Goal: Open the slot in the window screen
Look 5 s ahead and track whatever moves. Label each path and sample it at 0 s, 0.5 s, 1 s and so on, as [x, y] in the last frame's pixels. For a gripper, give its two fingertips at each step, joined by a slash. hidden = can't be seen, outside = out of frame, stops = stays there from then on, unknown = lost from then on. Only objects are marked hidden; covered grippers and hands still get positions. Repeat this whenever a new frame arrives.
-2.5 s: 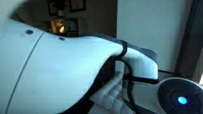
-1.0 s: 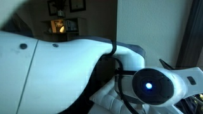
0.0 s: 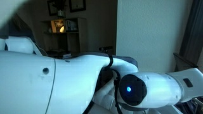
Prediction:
gripper: [197, 89]/[196, 89] outside [199, 101]/[198, 101] [200, 101]/[199, 101] outside/[202, 108] outside outside outside outside [180, 112]/[179, 112] [174, 110]/[173, 110]

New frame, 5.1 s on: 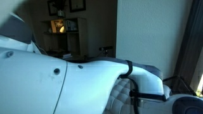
gripper: [174, 110]/[173, 110] [173, 110]/[173, 110] [173, 111]/[172, 111] [173, 108]/[172, 108] [175, 104]/[174, 104] [174, 100]/[174, 100] [176, 92]/[176, 92] [178, 90]/[177, 90] [177, 91]/[177, 91] [177, 92]/[177, 92] [177, 93]/[177, 93]

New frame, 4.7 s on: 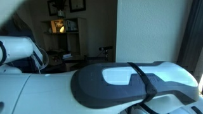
gripper: [177, 93]/[177, 93] [177, 93]/[176, 93] [177, 93]/[176, 93] [177, 93]/[176, 93] [177, 93]/[176, 92] [178, 88]/[177, 87] [179, 84]/[179, 84] [200, 76]/[200, 76] [202, 76]/[202, 76] stops

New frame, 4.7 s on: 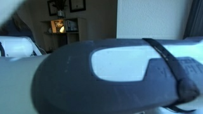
gripper: [202, 76]/[202, 76] [202, 76]/[202, 76] [202, 76]/[202, 76] [202, 77]/[201, 77] [195, 76]/[195, 76] [193, 76]/[192, 76] [193, 76]/[192, 76] [193, 76]/[193, 76] [193, 75]/[193, 75] [195, 72]/[194, 72] [197, 71]/[197, 71]

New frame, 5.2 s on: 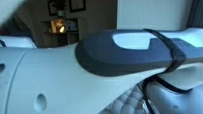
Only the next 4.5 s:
gripper: [198, 70]/[198, 70] [199, 70]/[198, 70] [198, 71]/[198, 71] [198, 71]/[198, 72] [198, 71]/[198, 72] [200, 72]/[199, 72] outside stops

